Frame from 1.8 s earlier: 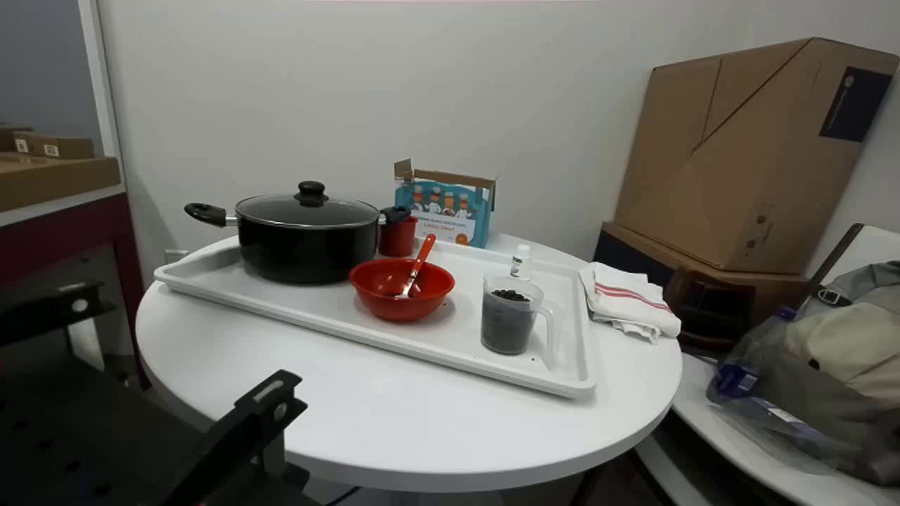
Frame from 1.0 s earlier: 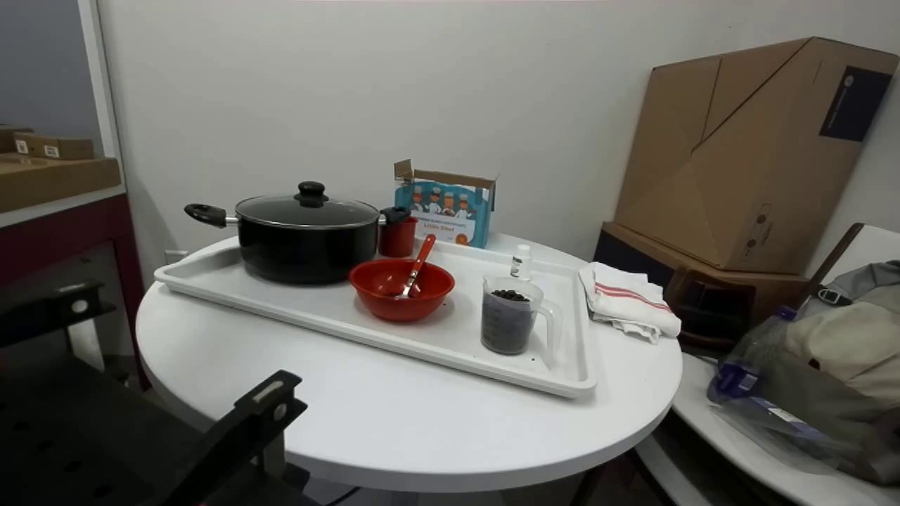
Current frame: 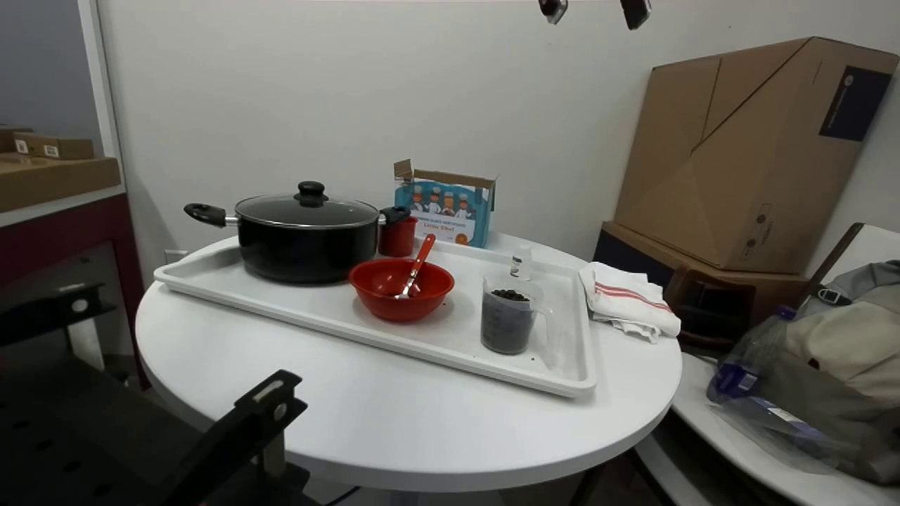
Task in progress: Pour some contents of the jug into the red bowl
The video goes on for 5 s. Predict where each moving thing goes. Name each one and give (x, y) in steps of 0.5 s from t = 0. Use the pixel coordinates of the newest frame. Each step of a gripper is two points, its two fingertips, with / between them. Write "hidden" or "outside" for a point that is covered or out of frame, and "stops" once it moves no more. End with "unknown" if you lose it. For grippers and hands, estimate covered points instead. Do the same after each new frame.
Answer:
clear plastic jug with dark contents: (513, 315) (513, 315) (513, 315) (513, 315) (513, 315) (513, 315) (513, 315) (513, 315) (514, 313) (513, 311) (496, 285)
gripper: (642, 22)/(566, 18) (650, 86)/(588, 78) (654, 156)/(593, 150) (634, 211)/(581, 211) (606, 252)/(558, 254) (597, 275)/(551, 278) (582, 298)/(537, 301) (570, 310)/(531, 315) (568, 322)/(553, 324) (566, 321)/(553, 323) (550, 296)/(537, 298)

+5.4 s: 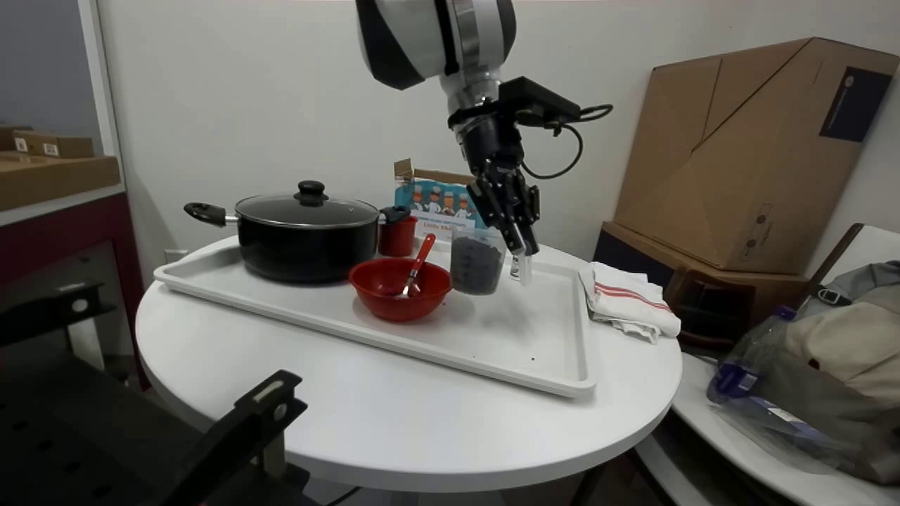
clear plastic jug with dark contents: (480, 260) (455, 245) (428, 233) (444, 233) (458, 225) (460, 220) (460, 215) (460, 205) (462, 199) (465, 194) (465, 191)
gripper: (533, 255)/(522, 256) (519, 173)/(510, 174) (470, 191)/(461, 194) (479, 193)/(473, 197) (487, 175)/(484, 180) (479, 176)/(478, 181) (473, 167)/(473, 172) (468, 156)/(471, 162) (466, 148)/(470, 155) (464, 146)/(469, 151) (461, 143)/(466, 148)

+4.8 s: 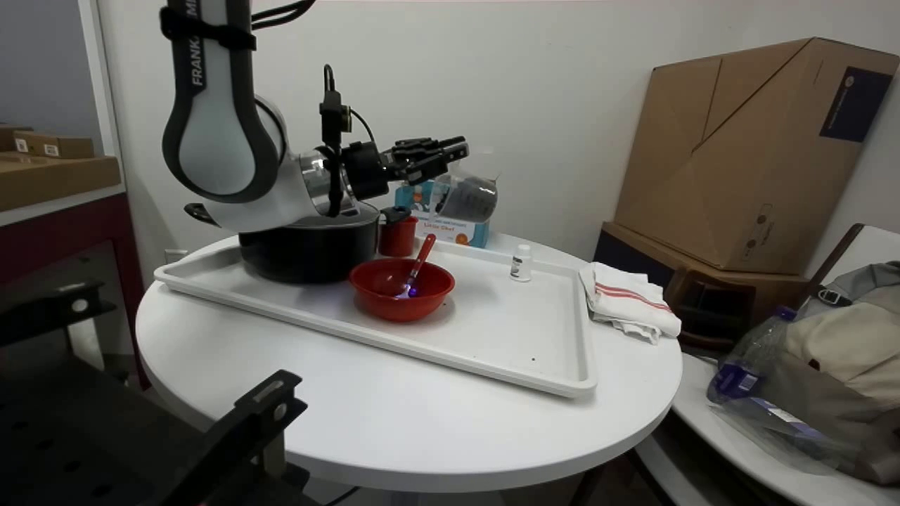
clear plastic jug with dark contents: (465, 193) (466, 190) (470, 195) (479, 227) (460, 242) (440, 253) (441, 225) (452, 209) (504, 218) (509, 250) (514, 291)
gripper: (462, 143)/(467, 148) (459, 141)/(465, 146) (464, 146)/(468, 150) (488, 171)/(488, 175) (490, 187)/(485, 193) (475, 209)/(463, 214) (482, 196)/(465, 198) (486, 197)/(466, 196) (537, 213)/(515, 211) (546, 247)/(524, 245) (545, 295)/(524, 293)

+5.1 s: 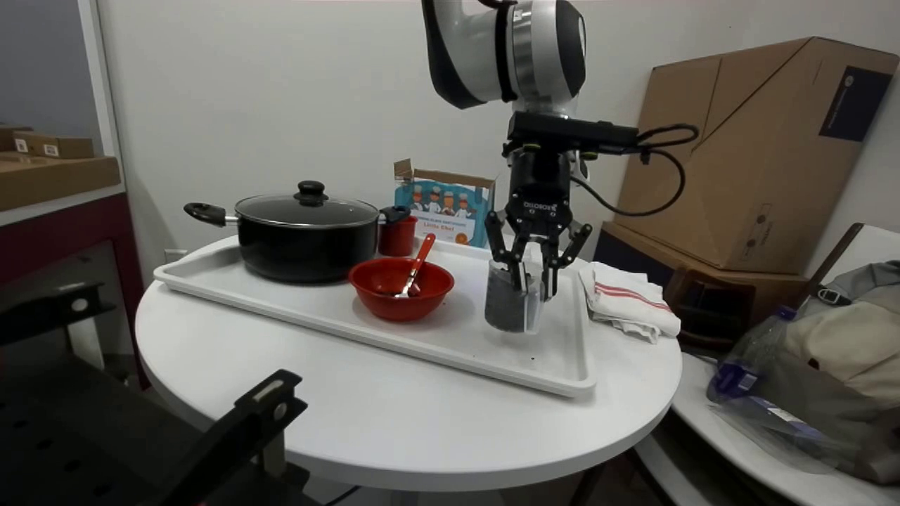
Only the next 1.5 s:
clear plastic jug with dark contents: (515, 297) (519, 319) stops
gripper: (546, 301)/(525, 299) (552, 329)/(529, 326) (557, 315)/(499, 308) (498, 228)/(434, 213)

